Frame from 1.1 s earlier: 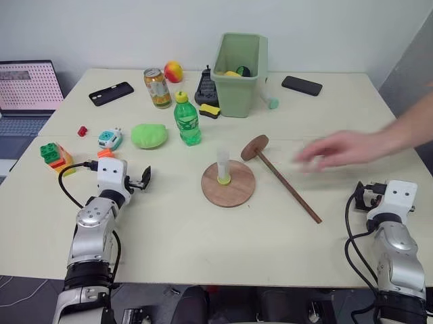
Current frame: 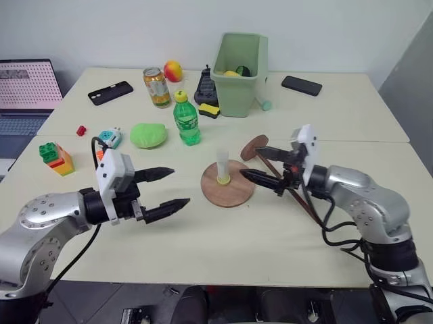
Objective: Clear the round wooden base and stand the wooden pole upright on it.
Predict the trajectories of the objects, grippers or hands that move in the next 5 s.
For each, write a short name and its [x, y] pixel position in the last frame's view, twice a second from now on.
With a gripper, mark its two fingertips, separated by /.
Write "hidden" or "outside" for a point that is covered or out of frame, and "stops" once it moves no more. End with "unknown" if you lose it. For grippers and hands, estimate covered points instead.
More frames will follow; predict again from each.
clear graduated cylinder with yellow base: [223, 166] [223, 166] [222, 167] [257, 150] [349, 103] [342, 124] [344, 126] [344, 126] hidden [344, 126] [344, 126]
left gripper: [175, 171]/[190, 199] [179, 167]/[196, 197] [177, 162]/[195, 191] [195, 154]/[213, 185] [239, 140]/[255, 176] [250, 129]/[266, 165] [231, 139]/[245, 172] [208, 152]/[219, 183] [203, 165]/[215, 197] [205, 172]/[219, 204] [206, 169]/[220, 201]
right gripper: [239, 171]/[254, 149] [214, 167]/[230, 147] [206, 160]/[218, 145] [250, 134]/[257, 127] [348, 81]/[356, 80] [332, 104]/[340, 103] [311, 107]/[330, 96] [290, 103]/[314, 82] [264, 160]/[278, 143] [253, 165]/[263, 148] [254, 157]/[261, 146]

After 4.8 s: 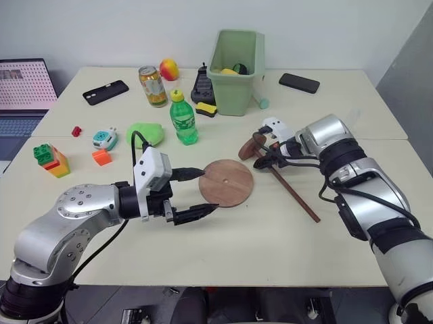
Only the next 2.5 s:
wooden pole with round top: [275, 172] [269, 157] [239, 107] [228, 109] [226, 113] [226, 123]
left gripper: [206, 173]/[220, 205] [206, 163]/[219, 196] [185, 195]/[206, 223] [182, 201]/[204, 228] [181, 199]/[204, 227] [179, 196]/[202, 222]
right gripper: [254, 166]/[262, 151] [254, 143]/[259, 137] [227, 92]/[235, 88] [217, 96]/[225, 93] [216, 102]/[224, 99] [216, 120]/[225, 117]

